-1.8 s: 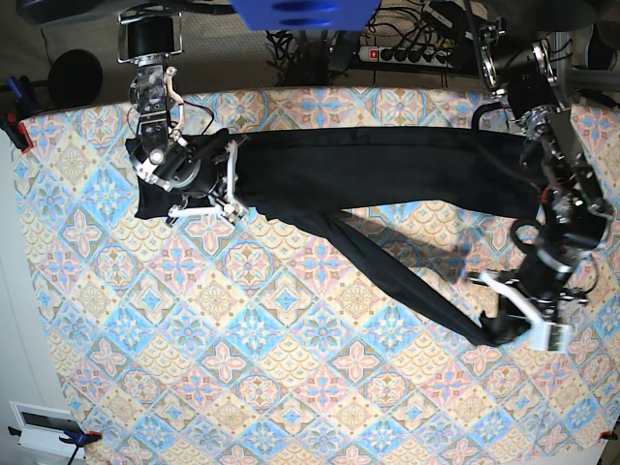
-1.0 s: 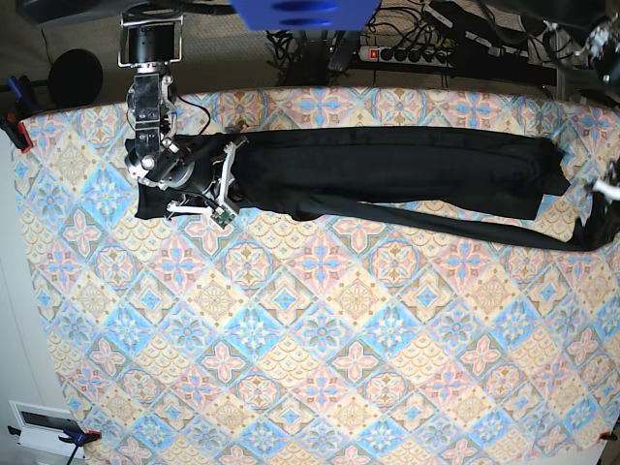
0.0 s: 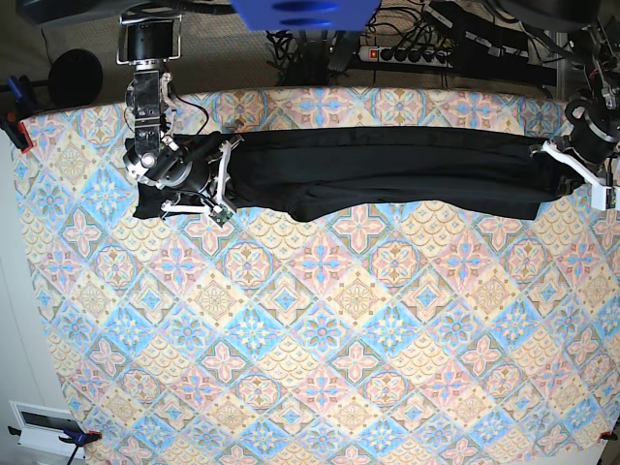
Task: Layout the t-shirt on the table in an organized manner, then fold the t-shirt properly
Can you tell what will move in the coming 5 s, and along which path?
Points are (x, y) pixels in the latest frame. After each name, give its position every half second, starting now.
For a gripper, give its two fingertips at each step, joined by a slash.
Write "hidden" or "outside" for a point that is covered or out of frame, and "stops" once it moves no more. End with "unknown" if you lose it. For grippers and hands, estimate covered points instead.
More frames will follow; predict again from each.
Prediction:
robot's left gripper: (553, 192)/(551, 192) (534, 168)/(532, 168) (548, 171)/(531, 167) (554, 180)/(533, 181) (549, 176)/(529, 177) (549, 177)/(529, 178) (550, 183)/(530, 184) (551, 184)/(531, 186) (574, 184)/(555, 189) (585, 183)/(566, 189) (589, 180)/(571, 185)
robot's right gripper: (223, 190)/(221, 192) (224, 189)/(222, 191) (219, 192)/(216, 194) (274, 200)/(265, 212) (284, 224)/(271, 242) (296, 217)/(282, 233) (288, 223)/(287, 223) (280, 210)/(279, 210) (267, 163)/(266, 164) (266, 143)/(266, 144) (261, 140)/(255, 148)

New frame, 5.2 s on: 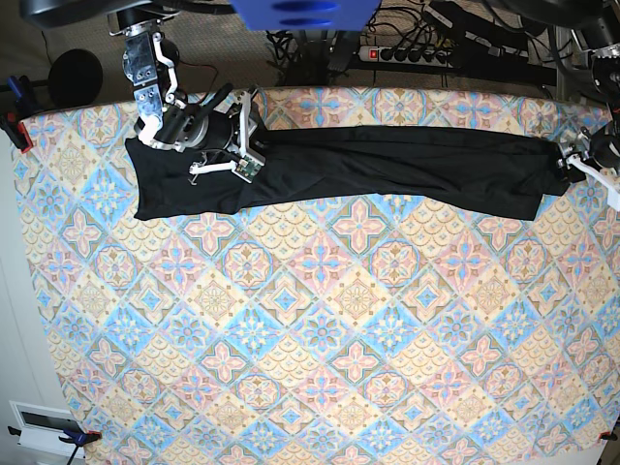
black t-shirt: (341, 169) (341, 169) (339, 169) (367, 170) (383, 171) (368, 170) (352, 169) stops
robot's left gripper: (581, 175)/(556, 181) (575, 173)/(550, 181) (533, 177)/(517, 179) (570, 187)/(567, 188) (590, 204)/(586, 205) (509, 199)/(505, 198) (447, 191)/(443, 190) (416, 182)/(412, 181) (447, 199)/(429, 194) (502, 202)/(486, 202) (504, 200)/(488, 200)
robot's right gripper: (261, 141)/(255, 149) (261, 141)/(255, 149) (261, 141)/(255, 149) (263, 149)/(257, 157) (247, 158)/(239, 166) (232, 165)/(224, 173) (228, 168)/(220, 176) (227, 168)/(219, 175) (218, 171)/(210, 178) (204, 165)/(185, 178) (208, 181)/(187, 191)

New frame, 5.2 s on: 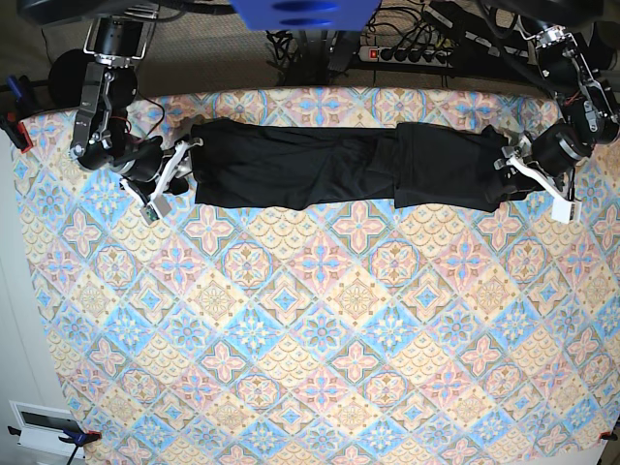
black t-shirt: (349, 167) (349, 167) (351, 167) (350, 168) (329, 178) (306, 187) (306, 191) (322, 189) (327, 191) stops
robot's left gripper: (504, 200)/(487, 200) (507, 206)/(490, 207) (507, 206)/(491, 207) (508, 207)/(491, 207) (499, 194)/(498, 194) (450, 190)/(449, 190) (409, 190)/(408, 190) (400, 193)/(399, 192) (392, 192)/(391, 192) stops
robot's right gripper: (207, 171)/(186, 181) (217, 158)/(196, 167) (245, 157)/(226, 165) (231, 161)/(230, 161) (167, 209)/(166, 209) (142, 234)/(141, 235) (214, 245)/(212, 246) (295, 230)/(293, 232) (361, 203)/(360, 205) (372, 212)/(370, 214) (387, 216)/(381, 228)

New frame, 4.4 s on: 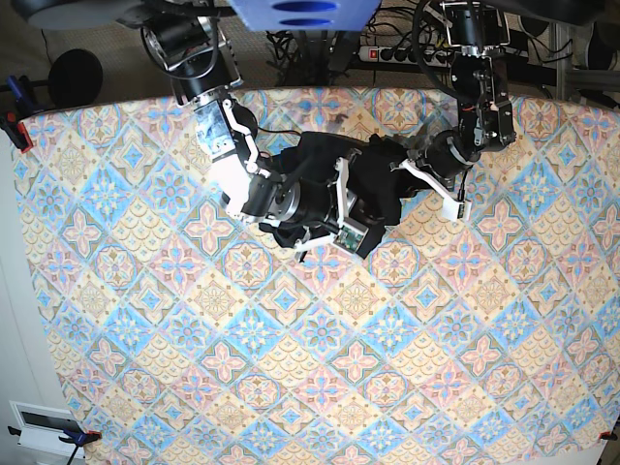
robot's left gripper: (389, 192)/(389, 192) (389, 192)/(388, 192) (389, 192)/(388, 192) (389, 192)/(388, 192) (389, 192)/(388, 192) (389, 192)/(388, 192) (389, 192)/(388, 192) (389, 192)/(388, 192) (389, 193)/(388, 193) (391, 194)/(390, 194) (408, 197)/(407, 198)
robot's right gripper: (372, 216)/(371, 218) (383, 207)/(378, 218) (313, 237)/(305, 246) (284, 251)/(270, 265) (278, 233)/(263, 245) (289, 237)/(275, 249) (288, 248)/(273, 259) (292, 238)/(278, 248) (293, 233)/(289, 235) (308, 218)/(307, 219) (352, 163)/(351, 164)

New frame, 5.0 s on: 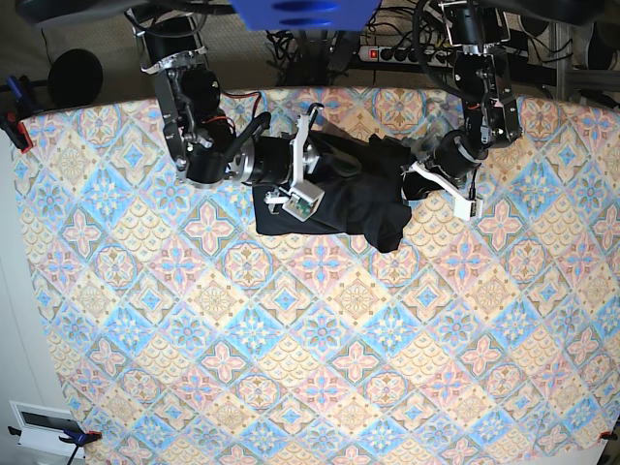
black t-shirt: (335, 189) (336, 188) (336, 186) (336, 185) (335, 185) (352, 183) (357, 181) (359, 180) (359, 180) (358, 181) (355, 187)
robot's left gripper: (408, 197)/(407, 198) (434, 202)/(433, 202) (429, 206)/(423, 205) (389, 183)/(375, 179) (369, 176)/(367, 176) (424, 169)/(423, 169) (417, 159)/(416, 159) (420, 149)/(409, 150) (428, 176)/(417, 174) (339, 152)/(330, 148) (349, 160)/(339, 155)
robot's right gripper: (352, 163)/(351, 164) (351, 135)/(351, 136) (332, 139)/(328, 152) (298, 149)/(292, 160) (298, 147)/(293, 158) (285, 173)/(279, 183) (286, 170)/(279, 181) (299, 159)/(293, 170) (293, 176)/(287, 187) (312, 228)/(312, 228) (307, 226)/(307, 226)

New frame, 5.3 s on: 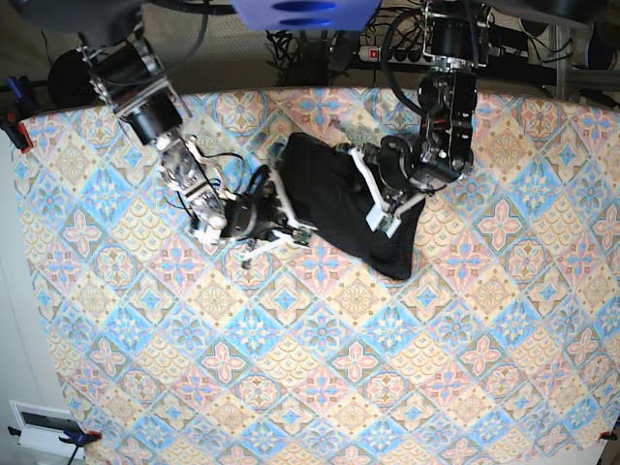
black t-shirt: (350, 204) (317, 226) (319, 227) (318, 225) (317, 223) (303, 222) (239, 225) (227, 226) (184, 227) (184, 227) (178, 231)
robot's left gripper: (354, 185)/(345, 180) (336, 231)/(327, 225) (410, 241)/(400, 241) (470, 199)/(461, 200) (483, 205)/(474, 207) (483, 209)/(474, 211) (481, 209)/(472, 210) (481, 208)/(472, 210) (470, 210)/(461, 211) stops
robot's right gripper: (289, 215)/(289, 215) (243, 188)/(243, 188) (269, 199)/(269, 199) (336, 221)/(336, 221) (358, 230)/(358, 230) (329, 210)/(329, 210) (263, 220)/(263, 220) (256, 222)/(256, 222) (237, 198)/(237, 198) (242, 179)/(242, 179) (213, 186)/(213, 186)

